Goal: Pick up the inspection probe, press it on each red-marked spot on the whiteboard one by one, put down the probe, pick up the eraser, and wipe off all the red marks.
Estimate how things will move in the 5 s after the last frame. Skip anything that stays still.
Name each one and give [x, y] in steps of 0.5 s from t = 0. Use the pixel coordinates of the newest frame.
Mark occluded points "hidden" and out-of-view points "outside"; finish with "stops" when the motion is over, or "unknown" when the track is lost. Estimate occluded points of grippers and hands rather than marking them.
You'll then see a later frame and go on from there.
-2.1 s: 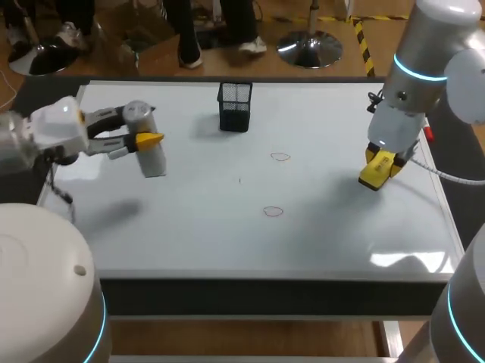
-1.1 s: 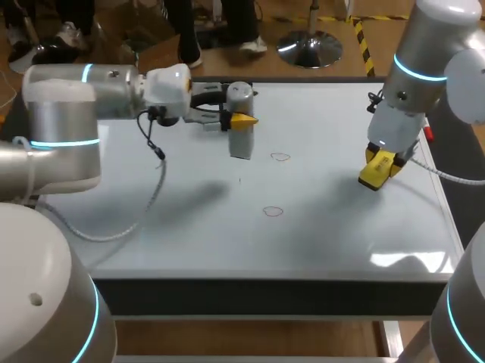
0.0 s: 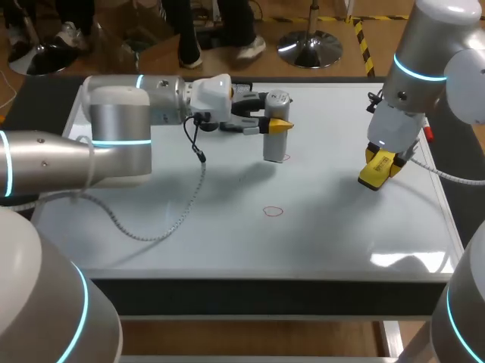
silver inspection probe: [276, 126] [281, 126] [283, 126] [284, 121] [285, 110] [286, 99] [289, 65] [292, 48] [290, 44] stops
yellow whiteboard eraser: [378, 169] [378, 169] [378, 169] [378, 169] [378, 169] [378, 169] [378, 169] [378, 169] [378, 169] [366, 166] [354, 164]
robot's left gripper: [286, 110] [291, 110] [293, 110] [293, 112] [295, 109] [297, 80] [301, 44] [303, 28] [301, 24] stops
robot's right gripper: [382, 167] [382, 167] [382, 167] [382, 167] [382, 167] [382, 167] [382, 167] [382, 167] [382, 167] [382, 167] [357, 161]

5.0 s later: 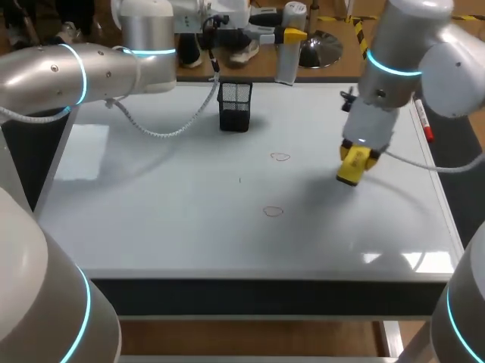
yellow whiteboard eraser: [354, 164] [307, 155] [273, 149] [269, 150] [273, 153] [284, 154] [300, 155] [323, 154] [353, 153] [373, 156] [379, 157]
robot's right gripper: [357, 161] [307, 152] [273, 147] [269, 148] [273, 151] [286, 153] [302, 155] [324, 152] [355, 150] [377, 153] [381, 154]

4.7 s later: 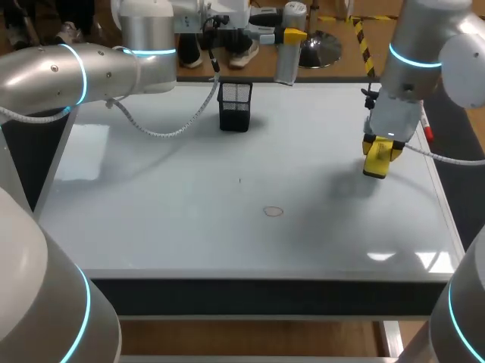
silver inspection probe: [290, 44] [290, 44] [290, 44] [287, 66] [285, 88] [279, 123] [274, 155] [274, 167] [276, 173] [278, 178] [279, 182]
robot's left gripper: [301, 24] [301, 24] [301, 24] [303, 27] [298, 55] [293, 110] [287, 139] [287, 150] [290, 158] [291, 162] [292, 164]

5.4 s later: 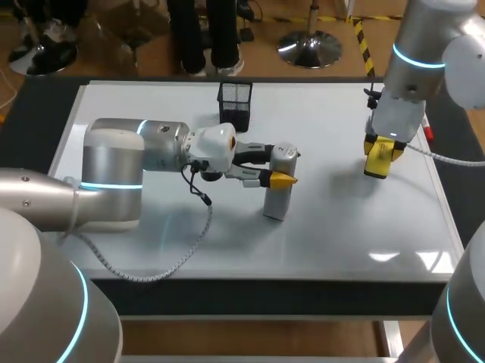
silver inspection probe: [280, 182] [280, 182] [270, 163] [251, 138] [227, 120] [206, 110] [189, 106] [182, 106] stops
yellow whiteboard eraser: [380, 157] [380, 157] [380, 157] [380, 157] [380, 157] [380, 157] [380, 157] [380, 157] [366, 161] [331, 172] [296, 185]
robot's left gripper: [292, 165] [292, 165] [286, 148] [262, 122] [236, 103] [215, 92] [194, 90] [187, 89] stops
robot's right gripper: [381, 155] [381, 155] [381, 155] [381, 155] [381, 155] [381, 155] [381, 155] [381, 155] [374, 158] [327, 173] [280, 190]

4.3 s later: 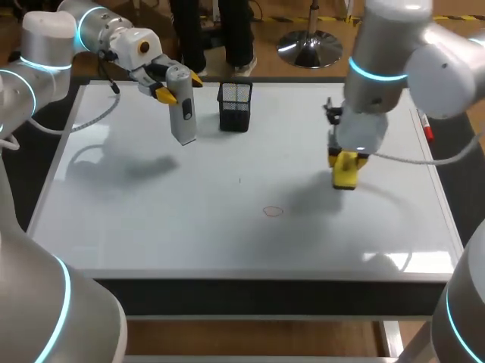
yellow whiteboard eraser: [346, 167] [310, 180] [274, 192] [254, 202] [268, 202] [286, 199] [297, 195] [306, 173] [308, 173] [310, 153] [305, 141]
robot's right gripper: [346, 165] [296, 184] [260, 193] [253, 200] [268, 200] [291, 200] [300, 196] [307, 171] [308, 171] [311, 150] [303, 129]

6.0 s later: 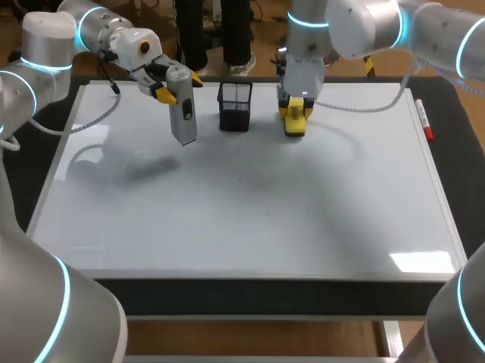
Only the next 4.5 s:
silver inspection probe: [182, 105] [182, 105] [182, 105] [182, 105] [182, 105] [182, 103] [182, 97] [190, 81] [201, 59] [213, 46]
robot's left gripper: [187, 89] [187, 89] [187, 89] [187, 89] [187, 89] [187, 89] [189, 88] [186, 54] [204, 33] [221, 27]
robot's right gripper: [295, 116] [298, 117] [312, 112] [343, 104] [362, 94] stops

